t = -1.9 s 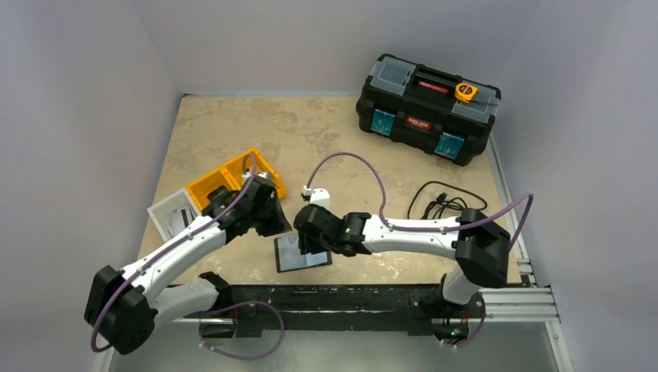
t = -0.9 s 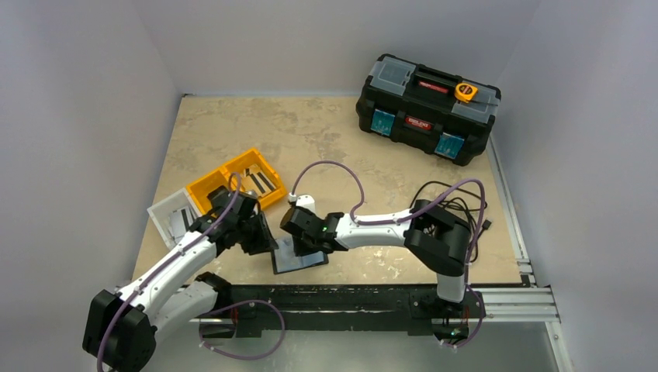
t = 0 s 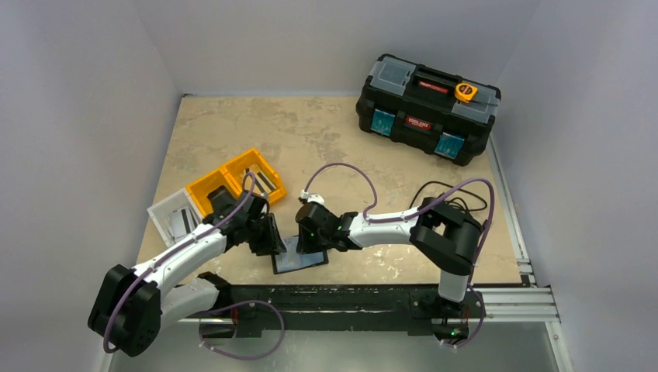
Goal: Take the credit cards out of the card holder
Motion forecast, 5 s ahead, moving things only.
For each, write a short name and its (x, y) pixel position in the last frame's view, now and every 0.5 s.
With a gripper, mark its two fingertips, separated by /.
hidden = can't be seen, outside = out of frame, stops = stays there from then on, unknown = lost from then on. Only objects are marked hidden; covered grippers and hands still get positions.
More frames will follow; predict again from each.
robot's left gripper: (279, 251)/(285, 249) (283, 252)/(288, 250) (288, 251)/(290, 251) (292, 249)/(299, 247) (307, 244)/(319, 241) (296, 244)/(300, 243) (293, 249)/(297, 248) (295, 252)/(298, 251) (297, 251)/(301, 250) (298, 251)/(298, 251) (293, 251)/(294, 250)
robot's right gripper: (298, 250)/(300, 250) (298, 250)/(300, 250) (298, 251)/(303, 250) (307, 241)/(318, 239) (322, 243)/(334, 242) (317, 244)/(324, 242) (314, 246)/(317, 246) stops

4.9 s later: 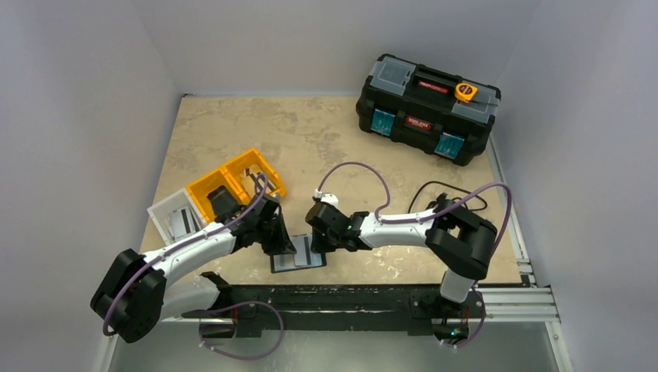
silver card with black stripe: (302, 251) (293, 251) (287, 249) (275, 237) (249, 219) (245, 182) (254, 181) (254, 180) (253, 177) (243, 176) (222, 190)
robot's left gripper: (294, 250)/(295, 250) (285, 250)/(286, 250) (282, 249)/(283, 249) (277, 239)/(278, 239) (243, 212)/(244, 211) (236, 189)/(237, 189) (252, 171)/(253, 171) (257, 167)/(257, 166) (253, 164)/(254, 163) (241, 170)/(242, 169) (208, 176)/(209, 176)
robot's right gripper: (313, 248)/(315, 248) (314, 247)/(315, 247) (314, 245)/(318, 245) (295, 223)/(324, 218) (303, 220)/(333, 214) (313, 222)/(343, 215) (323, 225)/(352, 218) (324, 226)/(355, 220) (328, 228)/(358, 222) (343, 203)/(374, 204) (345, 204)/(375, 203)

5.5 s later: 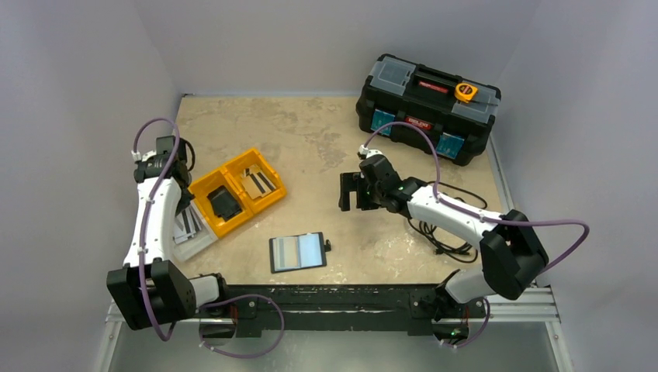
robot's left gripper: (173, 214)/(173, 214) (168, 221)/(176, 216) (180, 212)/(195, 203) (237, 221)/(252, 215) (256, 238)/(265, 233) (246, 239)/(255, 233) (251, 237)/(260, 232) (269, 240)/(271, 239) (284, 244)/(284, 244) (293, 248)/(294, 248) (315, 251)/(316, 251)
robot's right gripper: (340, 204)/(368, 201) (337, 210)/(365, 206) (337, 210)/(364, 207) (305, 231)/(333, 223) (289, 246)/(308, 242) (280, 254)/(296, 249) (288, 252)/(292, 250) (292, 252)/(294, 251) (297, 254)/(299, 254) (293, 250)/(307, 247) (313, 243)/(327, 242)

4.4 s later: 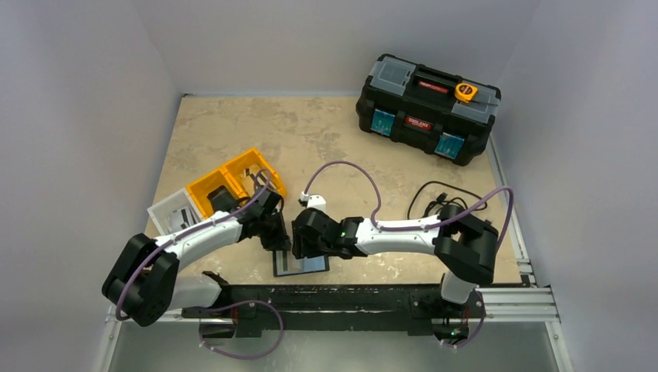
gold card with black stripe: (290, 258) (291, 258) (291, 258) (291, 258) (293, 257) (294, 257) (295, 256) (296, 256) (299, 256) (301, 255) (304, 254)
robot's left gripper: (292, 247)/(292, 247) (313, 250)/(314, 249) (301, 233)/(303, 232) (280, 247)/(282, 247) stops
robot's right gripper: (294, 251)/(306, 249) (312, 243)/(326, 242) (304, 249)/(316, 248) (286, 253)/(296, 252) (293, 253)/(302, 253) (292, 254)/(301, 254) (299, 254)/(304, 255) (301, 255)/(302, 256) (304, 255)/(305, 255) (309, 254)/(310, 255) (312, 254)/(313, 254)

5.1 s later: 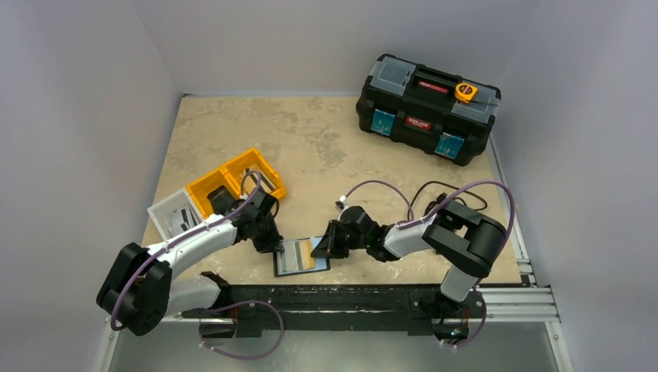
gold card with black stripe: (305, 254) (315, 250) (323, 246) (322, 227) (318, 215) (309, 212) (272, 188) (259, 184) stops
robot's left gripper: (281, 248)/(282, 248) (277, 249)/(277, 248) (280, 233)/(288, 230) (292, 232)/(303, 229) (305, 222)/(313, 217) (310, 218)/(311, 218) (269, 185)/(270, 185) (262, 178)/(262, 178) (255, 177)/(263, 172) (243, 191)/(255, 185) (257, 229)/(269, 226)
robot's right gripper: (312, 254)/(313, 254) (322, 248)/(323, 248) (328, 243)/(329, 244) (326, 224)/(327, 225) (320, 213)/(321, 213) (322, 217)/(326, 220) (328, 207)/(345, 212) (340, 209)/(360, 213) (340, 213)/(361, 216) (310, 230)/(333, 227) (291, 250)/(309, 245)

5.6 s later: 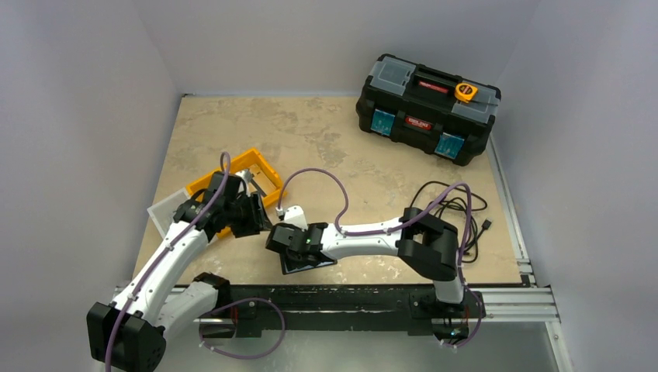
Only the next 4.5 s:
robot's left gripper: (260, 231)/(272, 227) (266, 235)/(277, 232) (280, 248)/(288, 246) (286, 252)/(293, 250) (293, 253)/(297, 251) (291, 252)/(291, 251) (297, 243)/(298, 242) (311, 235)/(316, 234) (292, 222)/(304, 218) (271, 249)/(276, 246)
robot's right gripper: (293, 261)/(307, 255) (303, 256)/(305, 256) (304, 257)/(305, 257) (304, 257)/(305, 257) (304, 257)/(305, 257) (304, 255)/(310, 254) (311, 246)/(320, 244) (323, 245)/(333, 244) (313, 246)/(325, 244) (291, 255)/(302, 252)

